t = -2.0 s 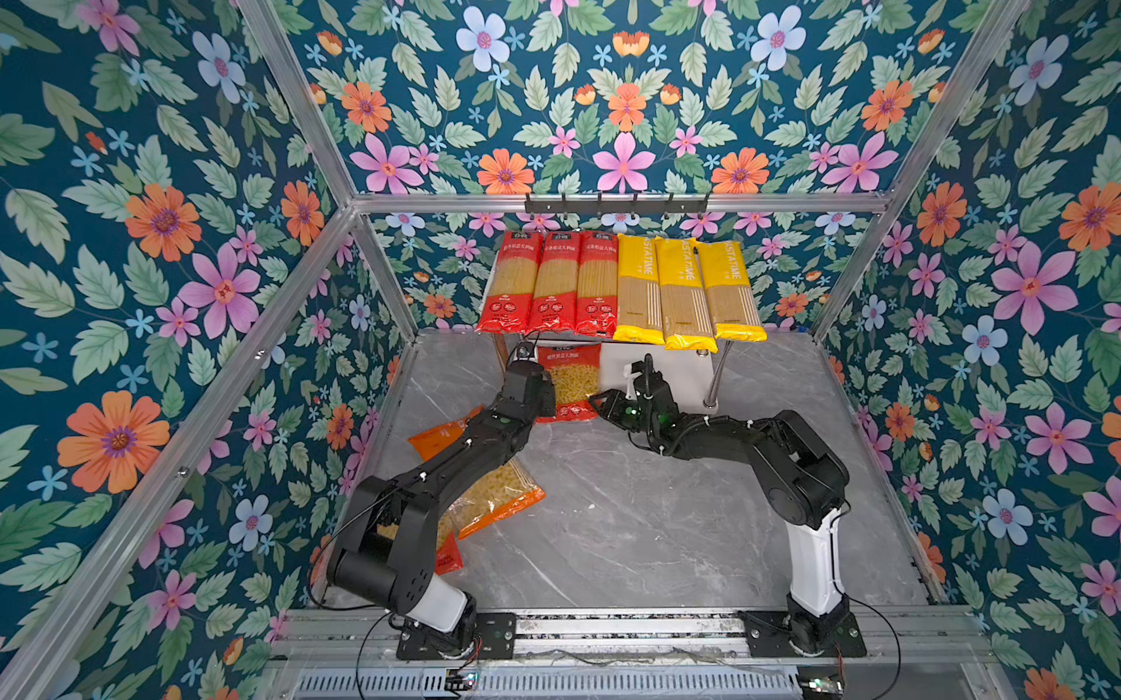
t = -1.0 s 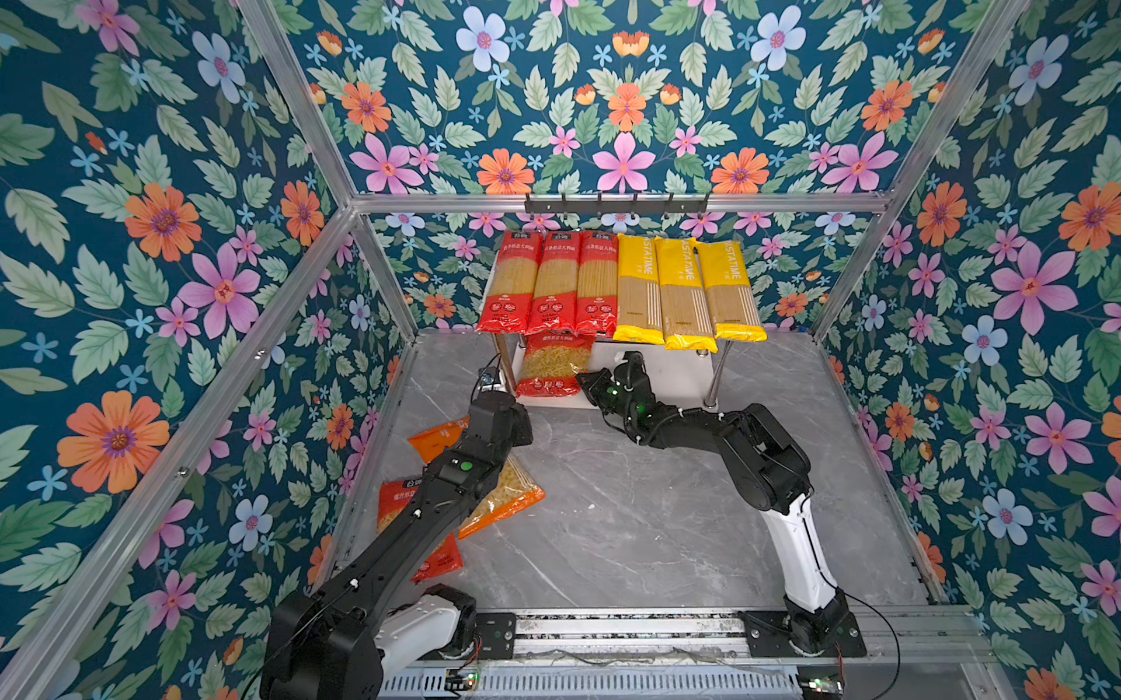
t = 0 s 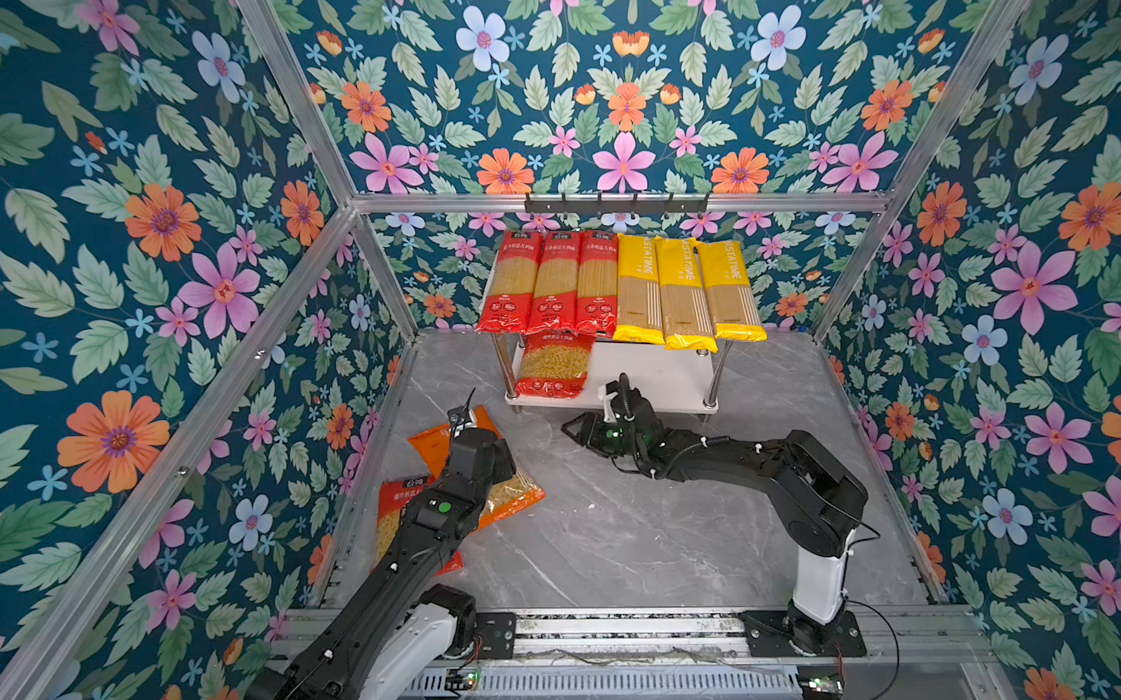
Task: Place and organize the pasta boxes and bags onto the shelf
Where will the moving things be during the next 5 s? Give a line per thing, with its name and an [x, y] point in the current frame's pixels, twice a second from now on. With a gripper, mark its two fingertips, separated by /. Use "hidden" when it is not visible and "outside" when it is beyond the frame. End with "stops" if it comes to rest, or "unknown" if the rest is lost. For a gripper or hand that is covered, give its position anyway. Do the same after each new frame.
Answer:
red macaroni bag: [415, 528] [415, 528] [419, 527] [441, 520] [457, 516] [473, 516] [466, 516] [517, 511] [567, 530] [571, 516] [575, 503]
orange macaroni bag: [475, 471] [475, 471] [486, 473] [545, 484] [604, 492] stops
robot's left gripper: [475, 454]/[505, 445] [403, 497]/[431, 467] [410, 513]/[430, 484] [470, 498]/[493, 476] [507, 474]/[536, 457] [420, 490]/[446, 462] [422, 486]/[446, 459] [439, 465]/[465, 441] [502, 479]/[531, 465] [519, 532]/[546, 517] [542, 509]/[556, 502]
robot's right gripper: [564, 427]/[577, 434] [519, 468]/[542, 467] [510, 481]/[520, 478] [560, 494]/[564, 492] [628, 504]/[646, 499] [523, 514]/[549, 510] [484, 529]/[501, 530] [533, 501]/[534, 501] [591, 518]/[603, 516] [579, 512]/[595, 511] [582, 503]/[583, 503]

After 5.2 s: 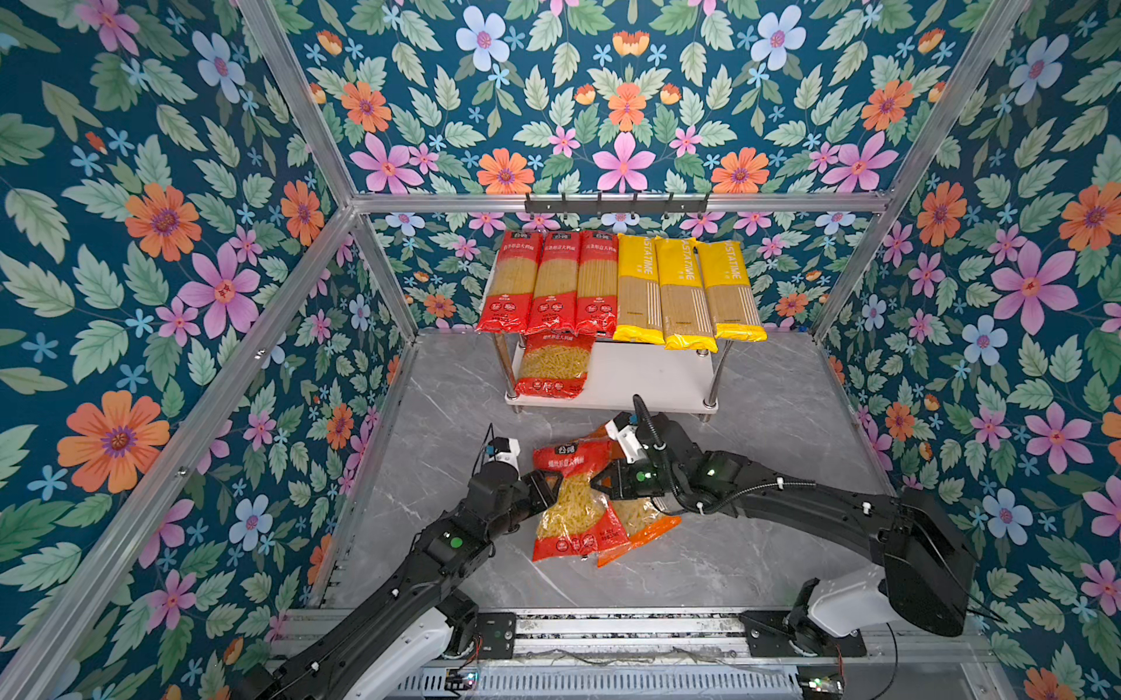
red macaroni bag: [576, 497] [604, 494] [609, 494] [610, 494] [613, 489] [617, 478] [630, 417] [626, 385] [619, 372] stops
robot's left gripper: [548, 484]/[563, 477] [553, 476]/[578, 469] [569, 494]/[591, 491] [575, 499]/[595, 497] [585, 501]/[599, 500] [596, 484]/[600, 484] [608, 418]/[613, 419] [604, 374]/[609, 375] [600, 368]/[604, 368] [583, 367]/[600, 368] [564, 403]/[587, 404]
robot's right gripper: [591, 483]/[592, 483] [633, 486]/[643, 490] [636, 488]/[649, 492] [630, 490]/[637, 493] [632, 491]/[636, 492] [640, 477]/[640, 477] [652, 418]/[653, 418] [646, 374]/[648, 374] [649, 390]/[665, 393] [639, 399]/[654, 403] [641, 433]/[658, 437]

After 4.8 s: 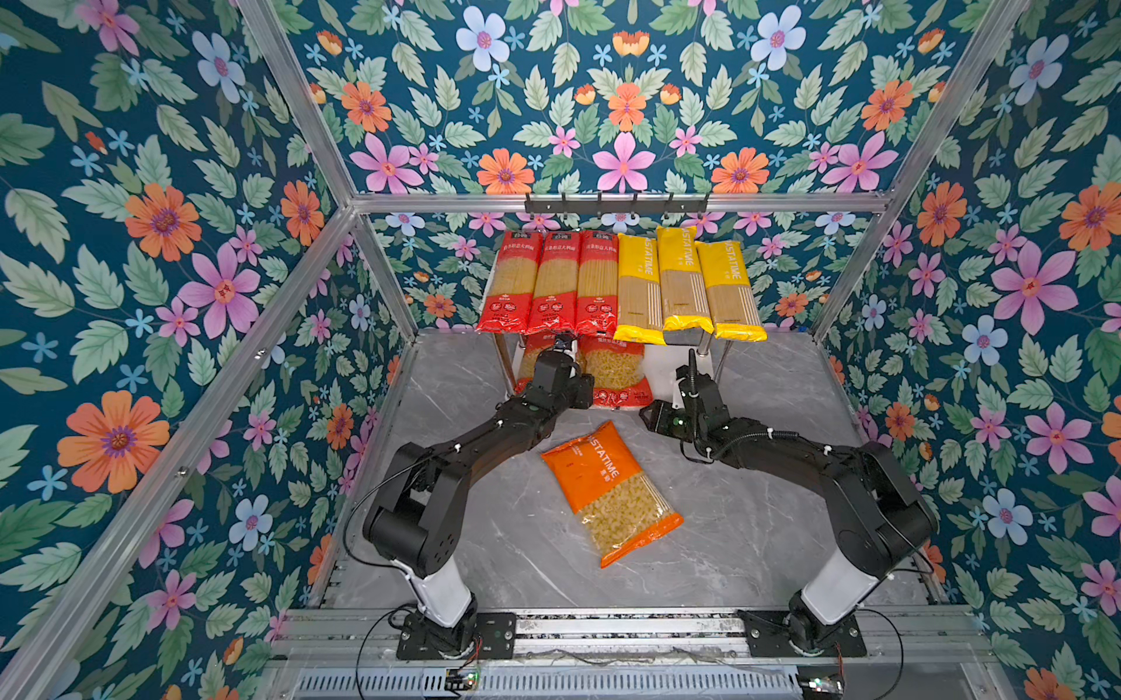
orange macaroni bag: [611, 492] [611, 492] [595, 497] [589, 499] [589, 499] [600, 502] [628, 478] [651, 440] [660, 400] [669, 378] [672, 378]
robot's left gripper: [572, 379]/[594, 380] [542, 455]/[570, 453] [544, 502]/[571, 493] [543, 502]/[570, 495] [552, 512]/[573, 506] [575, 506]/[578, 505] [608, 481]/[608, 481] [631, 432]/[632, 433] [648, 395]/[649, 395] [655, 373]/[656, 373] [657, 367]/[658, 367]
robot's right gripper: [641, 412]/[657, 416] [645, 473]/[667, 477] [614, 509]/[635, 510] [628, 495]/[650, 500] [610, 500]/[626, 502] [622, 503]/[624, 503] [656, 495]/[657, 495] [685, 432]/[686, 433] [680, 386]/[680, 386] [679, 366]/[689, 366] [698, 393]/[714, 393]

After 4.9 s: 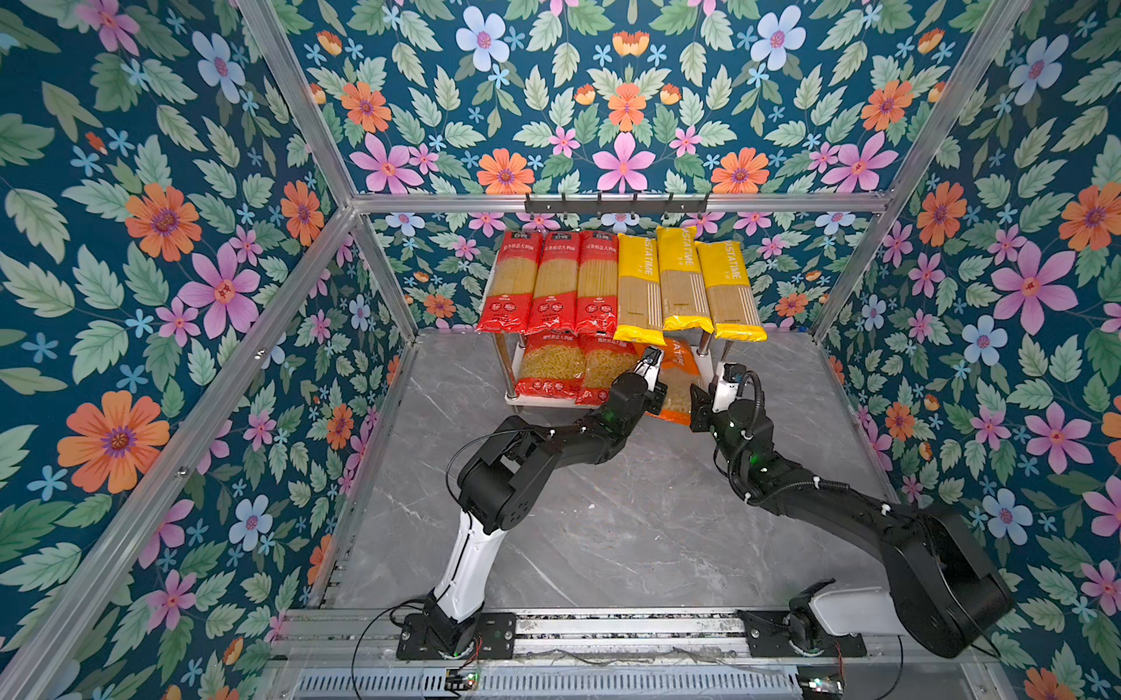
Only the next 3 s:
robot's left gripper: [655, 369]/[656, 369] [660, 368]/[662, 369] [627, 376]/[650, 382] [554, 431]/[583, 441] [448, 445]/[483, 441] [435, 429]/[478, 421] [434, 428]/[477, 419]
robot's right gripper: [692, 386]/[709, 386] [702, 416]/[717, 418] [705, 415]/[720, 417] [751, 427]/[767, 432] [778, 442]/[808, 453] [760, 433]/[802, 444] [762, 428]/[804, 438]

